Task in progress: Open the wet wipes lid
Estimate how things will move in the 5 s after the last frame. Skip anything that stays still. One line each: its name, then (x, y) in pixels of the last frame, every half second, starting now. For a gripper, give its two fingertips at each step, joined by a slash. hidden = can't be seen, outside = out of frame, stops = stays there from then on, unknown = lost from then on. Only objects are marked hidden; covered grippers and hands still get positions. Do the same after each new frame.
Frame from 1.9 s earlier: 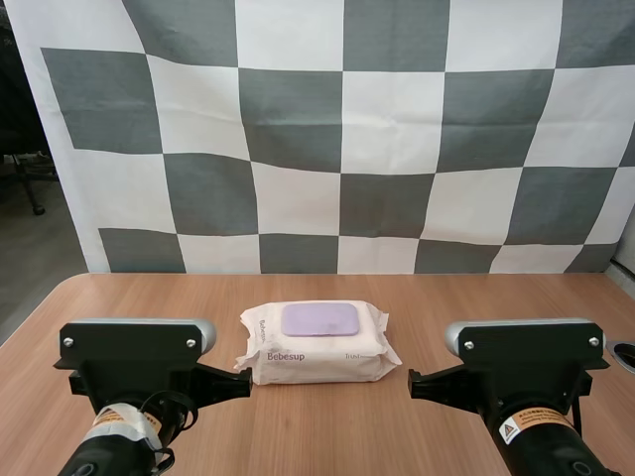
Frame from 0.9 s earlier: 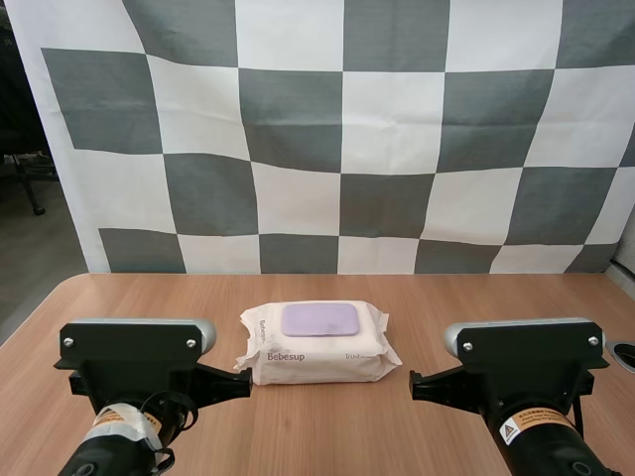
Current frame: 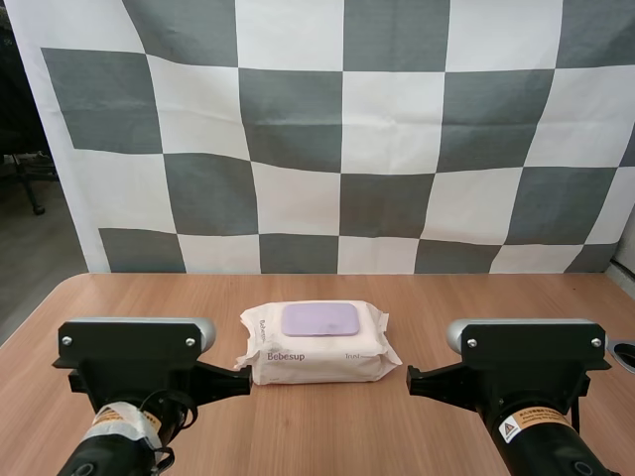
robot's left gripper: (191, 334)/(191, 334) (174, 264)/(174, 264) (70, 92)/(70, 92) outside outside (179, 207)/(179, 207) (228, 362)/(228, 362) (273, 318)/(273, 318) (258, 336)/(258, 336) (199, 331)/(199, 331) (240, 342)/(241, 343)
robot's right gripper: (471, 338)/(471, 338) (476, 302)/(476, 302) (548, 194)/(548, 194) outside outside (487, 186)/(487, 186) (472, 267)/(472, 267) (469, 267)/(469, 267) stops

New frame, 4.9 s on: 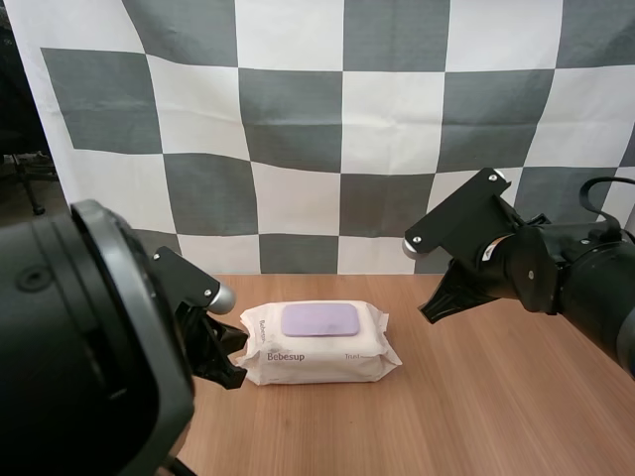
white wet wipes pack: (317, 343) (317, 343) (317, 343) (319, 342) (322, 340) (326, 341) (331, 345) (334, 347) (335, 349) stops
purple flip lid: (320, 319) (320, 319) (320, 319) (322, 318) (324, 316) (328, 315) (333, 316) (334, 318) stops
robot's left gripper: (241, 341)/(242, 341) (246, 352)/(252, 357) (248, 344)/(266, 356) (255, 337)/(278, 356) (249, 355)/(273, 373) (264, 346)/(282, 359) (295, 367)/(296, 368) (296, 373)/(296, 374) (297, 377)/(297, 378) stops
robot's right gripper: (466, 268)/(466, 268) (462, 269)/(462, 269) (462, 269)/(462, 269) (462, 273)/(462, 273) (463, 273)/(463, 273) (463, 273)/(463, 273) (416, 296)/(416, 296) (380, 338)/(380, 338) (365, 345)/(364, 335) (354, 336)/(354, 325) (354, 340)/(354, 329)

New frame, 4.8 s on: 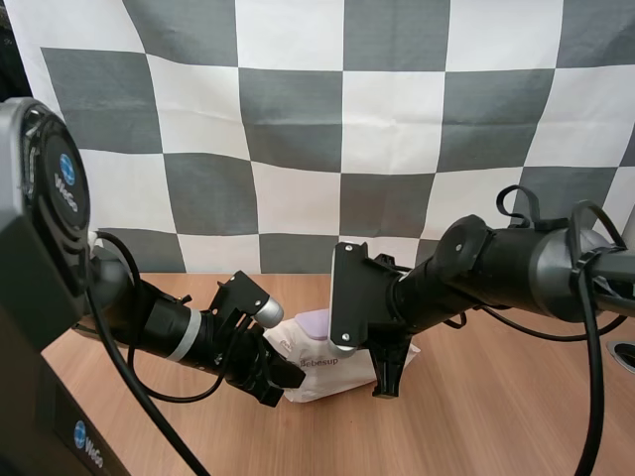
purple flip lid: (335, 321) (335, 323) (336, 323) (335, 320) (332, 316) (331, 308) (328, 296) (324, 292) (320, 291) (315, 296) (315, 297)
robot's left gripper: (301, 379)/(301, 379) (301, 381)/(302, 382) (304, 382)/(305, 382) (304, 382)/(305, 382) (304, 381)/(305, 382) (303, 382)/(304, 383) (302, 384)/(302, 385) (299, 385)/(300, 386) (280, 357)/(298, 384) (252, 316)/(275, 347) (197, 244)/(234, 268)
robot's right gripper: (353, 345)/(354, 334) (353, 340)/(355, 324) (354, 339)/(355, 321) (355, 334)/(357, 316) (354, 324)/(355, 323) (356, 309)/(356, 309) (341, 278)/(341, 278) (347, 293)/(347, 293) (338, 291)/(341, 281) (339, 281)/(340, 279) (355, 232)/(382, 205)

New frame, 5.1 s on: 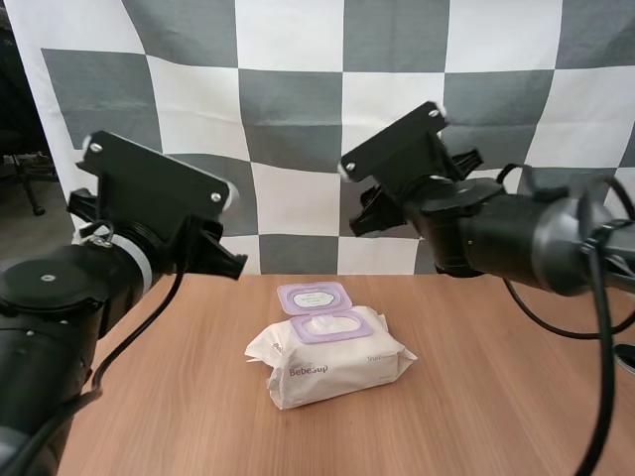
robot's left gripper: (189, 229)/(229, 252) (136, 134)/(206, 145) (152, 263)/(222, 267) (130, 272)/(200, 281) (109, 302)/(179, 299) (130, 341)/(195, 337) (172, 338)/(174, 338) (213, 342)/(213, 342) (208, 339)/(208, 339) (207, 339)/(207, 339) (196, 340)/(196, 340)
robot's right gripper: (367, 209)/(406, 180) (537, 143)/(604, 150) (542, 153)/(580, 157) (466, 163)/(498, 162) (490, 140)/(526, 137) (461, 149)/(495, 148) (422, 232)/(451, 224) (459, 269)/(485, 253) (438, 258)/(438, 257) (399, 303)/(399, 303) (455, 303)/(455, 303)

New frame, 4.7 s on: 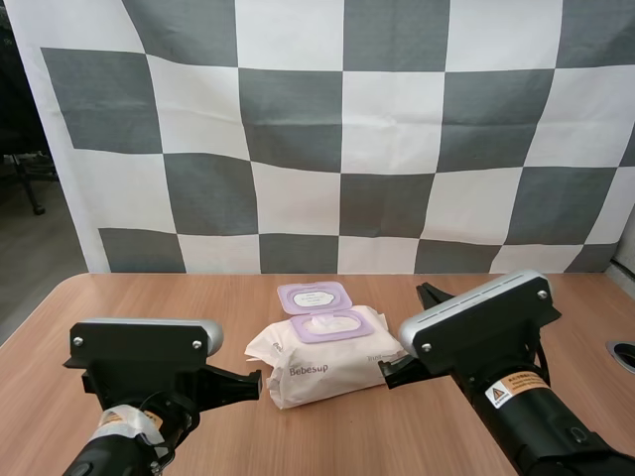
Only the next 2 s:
robot's right gripper: (430, 294)/(430, 294) (452, 310)/(452, 310) (452, 308)/(452, 308) (452, 338)/(452, 338) (452, 337)/(452, 337)

